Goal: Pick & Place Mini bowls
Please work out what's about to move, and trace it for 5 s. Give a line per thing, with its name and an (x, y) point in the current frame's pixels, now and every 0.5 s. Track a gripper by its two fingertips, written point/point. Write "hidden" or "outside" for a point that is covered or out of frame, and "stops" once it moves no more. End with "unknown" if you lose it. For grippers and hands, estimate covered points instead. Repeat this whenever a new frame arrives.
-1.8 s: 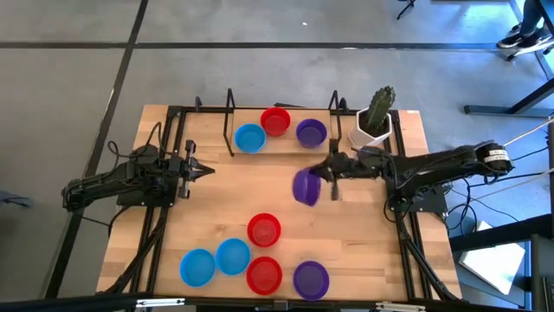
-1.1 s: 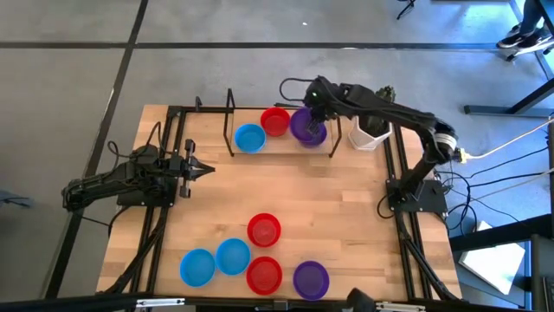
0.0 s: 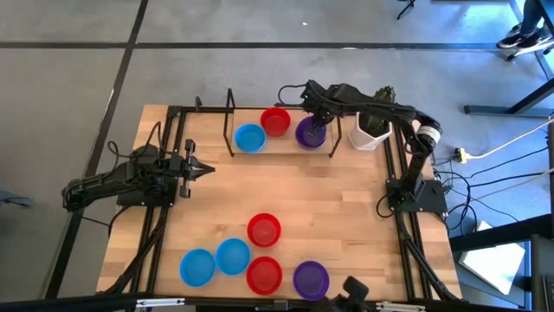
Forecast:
robot's left gripper: (215, 169)/(215, 170) (215, 169)/(215, 170) (215, 169)/(215, 170) (215, 169)/(215, 170) (215, 169)/(215, 170) (215, 169)/(215, 169) (216, 164)/(216, 164) (227, 175)/(227, 175) (235, 215)/(235, 216) (235, 233)/(232, 246) (235, 232)/(231, 246)
robot's right gripper: (317, 119)/(318, 117) (311, 110)/(315, 105) (318, 117)/(318, 116) (324, 121)/(324, 121) (291, 123)/(291, 123) (347, 157)/(347, 157) (351, 183)/(351, 182) stops

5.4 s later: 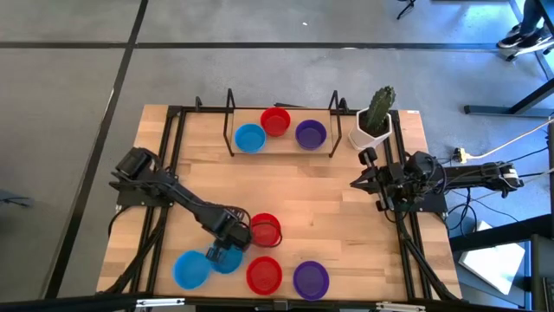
purple mini bowl: (311, 133) (311, 133) (311, 133) (311, 133) (311, 133) (311, 133) (311, 133) (311, 133) (309, 133) (289, 136) (283, 137)
purple mini bowl: (311, 133) (311, 133) (311, 133) (311, 133) (311, 133) (311, 133) (311, 133) (311, 133) (309, 134) (289, 137) (283, 138)
blue mini bowl: (225, 256) (222, 243) (229, 207) (227, 190) (233, 152) (238, 142) (244, 139) (250, 136) (248, 135) (231, 145) (226, 148)
blue mini bowl: (191, 270) (180, 273) stops
blue mini bowl: (250, 138) (250, 138) (250, 138) (250, 138) (250, 138) (250, 138) (250, 138) (250, 138) (248, 137) (231, 146) (226, 149)
red mini bowl: (275, 121) (275, 121) (275, 121) (275, 121) (275, 121) (275, 121) (275, 121) (275, 121) (273, 119) (254, 126) (249, 127)
wooden shelf with black wire frame: (281, 129) (281, 129) (281, 129) (281, 129) (281, 129) (281, 129) (281, 129) (281, 129) (279, 128) (254, 132) (248, 133)
robot's left gripper: (231, 240)/(229, 243) (231, 225)/(231, 226) (230, 188)/(230, 188) (227, 182)/(227, 182) (226, 136)/(226, 136) (247, 117)/(247, 117) (244, 124)/(244, 124) (245, 126)/(245, 127) (242, 121)/(245, 126) (234, 110)/(236, 113) (234, 110)/(234, 110)

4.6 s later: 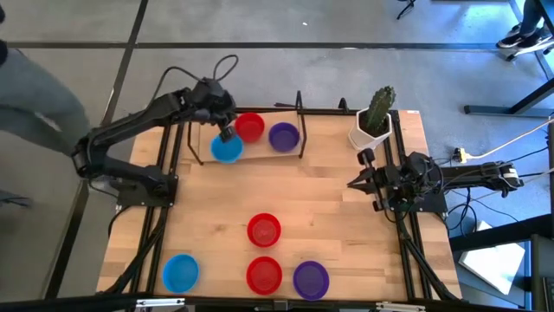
purple mini bowl: (284, 137) (282, 137) (282, 137) (282, 137) (282, 137) (282, 137) (282, 137) (292, 136) (297, 136) (298, 143) (298, 143)
purple mini bowl: (284, 138) (282, 138) (282, 138) (282, 138) (282, 138) (282, 138) (282, 138) (292, 137) (297, 137) (298, 144) (298, 144)
blue mini bowl: (227, 147) (226, 148) (226, 148) (226, 148) (226, 148) (226, 148) (226, 148) (235, 147) (240, 146) stops
blue mini bowl: (227, 149) (226, 149) (226, 149) (226, 149) (226, 149) (226, 149) (226, 149) (235, 148) (240, 147) stops
red mini bowl: (249, 127) (249, 127) (248, 127) (248, 127) (248, 127) (248, 127) (248, 127) (258, 127) (262, 126) stops
wooden shelf with black wire frame: (248, 133) (248, 133) (248, 133) (248, 133) (248, 133) (248, 133) (248, 133) (258, 133) (262, 133) stops
robot's left gripper: (236, 116)/(236, 117) (228, 106)/(228, 106) (200, 107)/(200, 107) (178, 113)/(178, 114) (173, 131)/(173, 131) (177, 135)/(177, 135) (185, 134)/(185, 134) (195, 131)/(195, 131) (200, 129)/(200, 129) (201, 129)/(201, 129) (196, 125)/(196, 125)
robot's right gripper: (346, 185)/(346, 184) (343, 179)/(343, 178) (341, 179)/(341, 179) (336, 178)/(336, 177) (316, 159)/(316, 159) (313, 133)/(313, 133) (313, 129)/(313, 129) (314, 128)/(314, 128) (315, 134)/(315, 133) (312, 140)/(312, 140) (315, 141)/(315, 140)

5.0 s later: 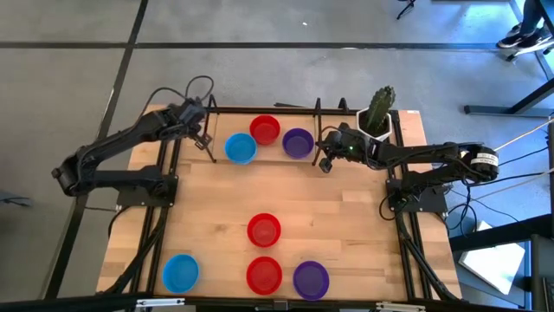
robot's left gripper: (196, 125)/(196, 125) (188, 123)/(190, 125) (211, 149)/(212, 150) (227, 164)/(228, 165) (244, 169)/(244, 170) (246, 165)/(246, 166) (239, 161)/(239, 162) (239, 165)/(239, 166) (234, 169)/(234, 170) (213, 170)/(213, 170) (211, 188)/(211, 188)
robot's right gripper: (315, 141)/(315, 140) (323, 142)/(323, 142) (328, 145)/(328, 145) (331, 159)/(331, 159) (329, 159)/(329, 159) (329, 159)/(329, 159) (329, 159)/(329, 159) (329, 159)/(329, 159) (332, 164)/(332, 164) (322, 175)/(322, 175) (318, 181)/(318, 181)

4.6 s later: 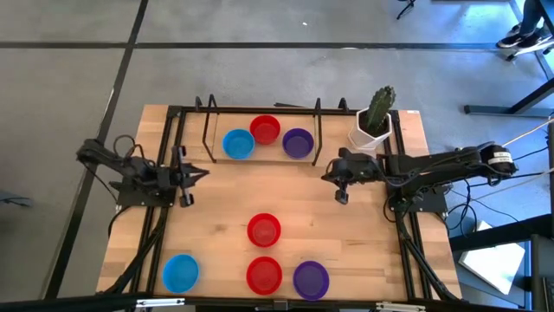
red mini bowl: (264, 230) (264, 230) (264, 230) (264, 230) (264, 230) (264, 230) (270, 225) (272, 211) (276, 188) (271, 155) (266, 122)
robot's left gripper: (209, 172)/(209, 172) (211, 193)/(211, 193) (215, 188)/(215, 188) (216, 185)/(216, 185) stops
robot's right gripper: (320, 177)/(320, 177) (318, 182)/(318, 182) (313, 185)/(313, 185) (296, 192)/(296, 185) (281, 235)/(275, 223) (278, 238)/(272, 228) (276, 238)/(271, 232) (272, 226)/(272, 226) (282, 200)/(282, 200) (287, 180)/(287, 180) (265, 135)/(265, 135)

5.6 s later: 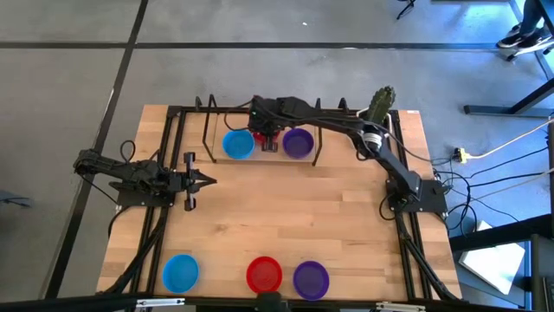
robot's right gripper: (264, 127)/(264, 127) (264, 132)/(264, 132) (263, 134)/(263, 131) (262, 131)/(263, 126) (255, 132)/(255, 130) (246, 148)/(246, 148) (282, 131)/(282, 131) (335, 134)/(335, 134) (354, 164)/(354, 164) (351, 195)/(351, 195) (348, 198)/(348, 198)

